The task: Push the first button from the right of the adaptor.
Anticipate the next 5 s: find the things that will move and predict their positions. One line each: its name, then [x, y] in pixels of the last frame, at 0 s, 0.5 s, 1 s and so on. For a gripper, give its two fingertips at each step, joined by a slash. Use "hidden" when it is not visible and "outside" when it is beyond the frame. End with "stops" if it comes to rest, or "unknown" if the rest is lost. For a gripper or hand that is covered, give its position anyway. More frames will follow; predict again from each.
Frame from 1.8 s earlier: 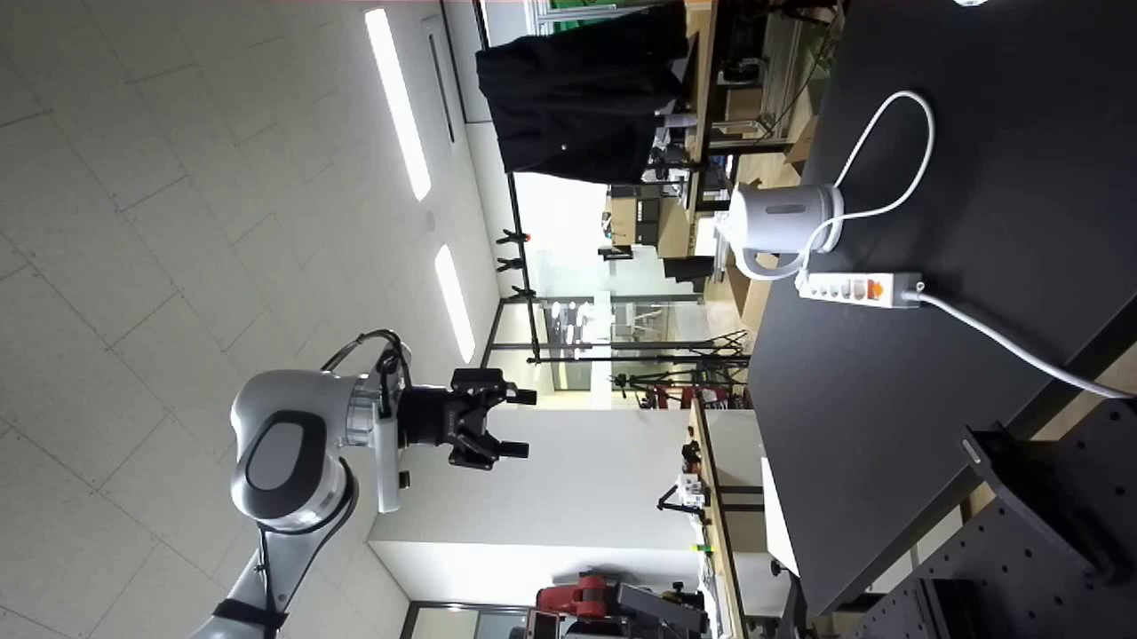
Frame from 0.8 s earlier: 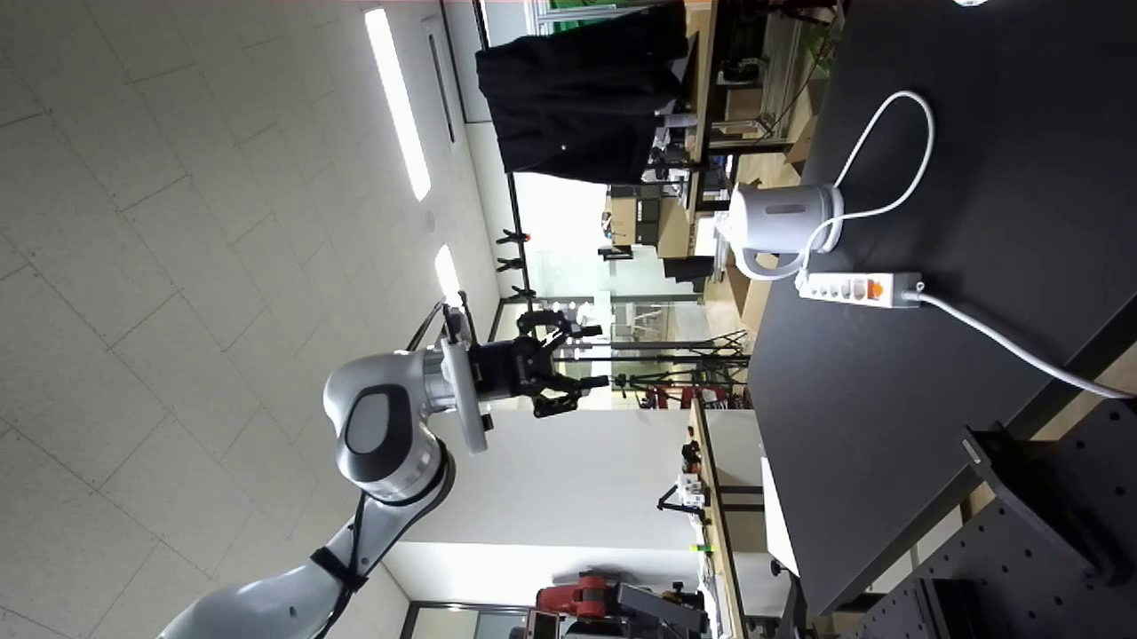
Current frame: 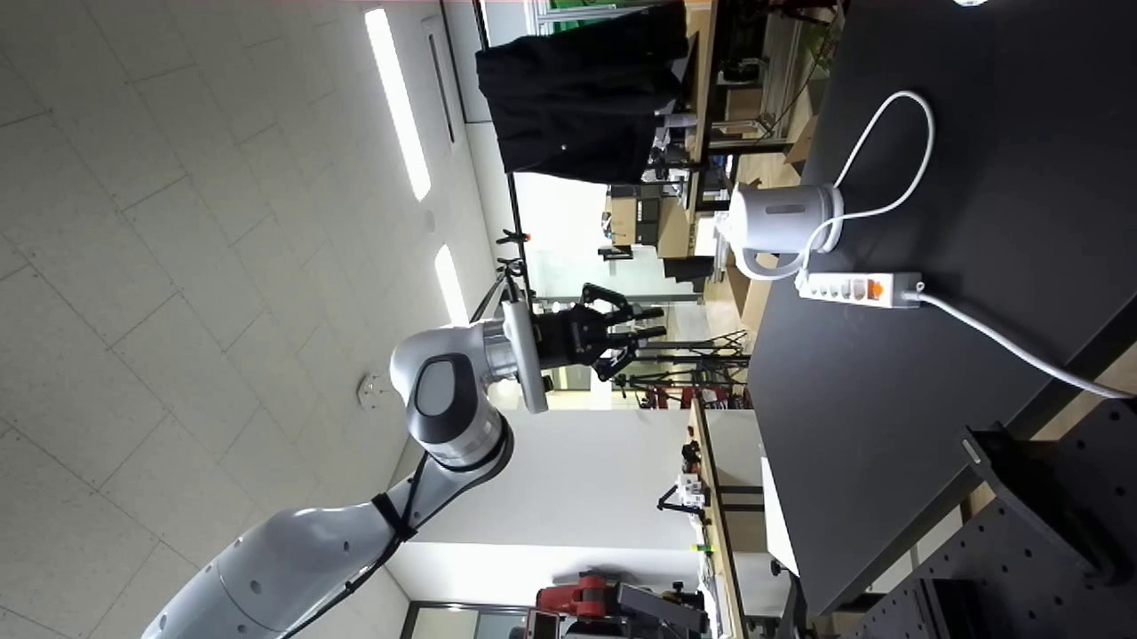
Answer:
gripper: [661, 310]/[664, 327] [667, 303]/[667, 303] [712, 295]/[712, 295] [783, 289]/[783, 289] [822, 286]/[822, 286] [827, 292]/[827, 293] [832, 295]/[832, 296] [857, 303]/[857, 303] [864, 290]/[864, 291] stops

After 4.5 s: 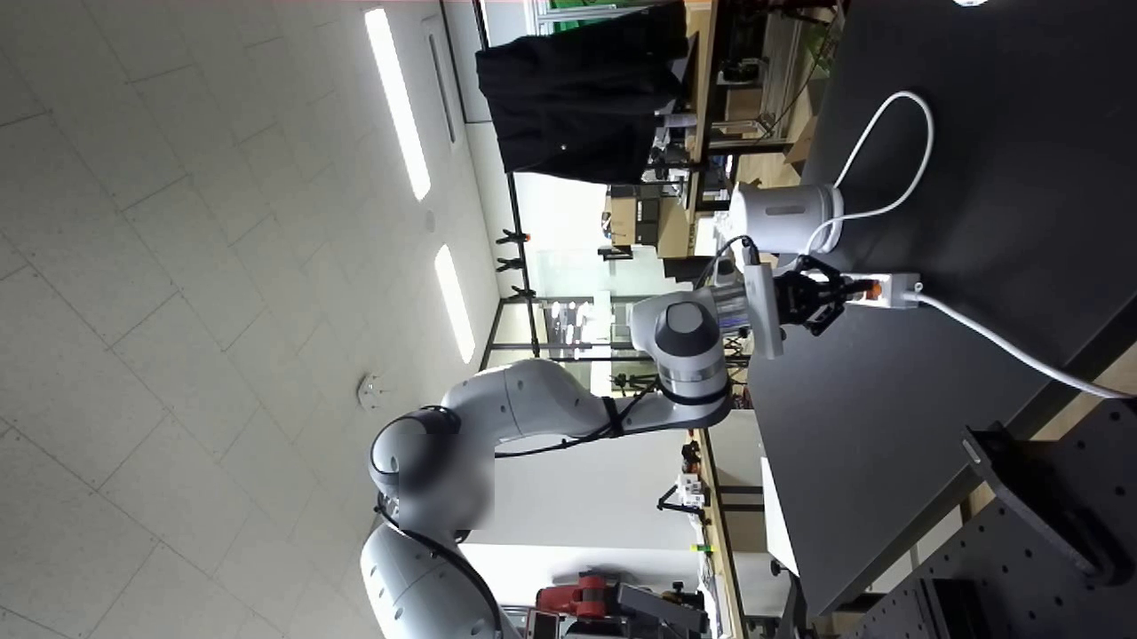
white power strip: [860, 289] [858, 293] [861, 296] [864, 300] [865, 298] [866, 295] [866, 292] [867, 289] [870, 285] [880, 271] [878, 270]
gripper: [870, 282]/[870, 283] [869, 286]/[869, 287] [869, 304]/[869, 305] [877, 309]/[877, 309] [879, 302]/[880, 302] [882, 290]/[882, 290] [879, 285]/[879, 285] [880, 284]/[880, 284] [884, 279]/[884, 280] [902, 261]/[902, 261] [895, 262]/[895, 262]

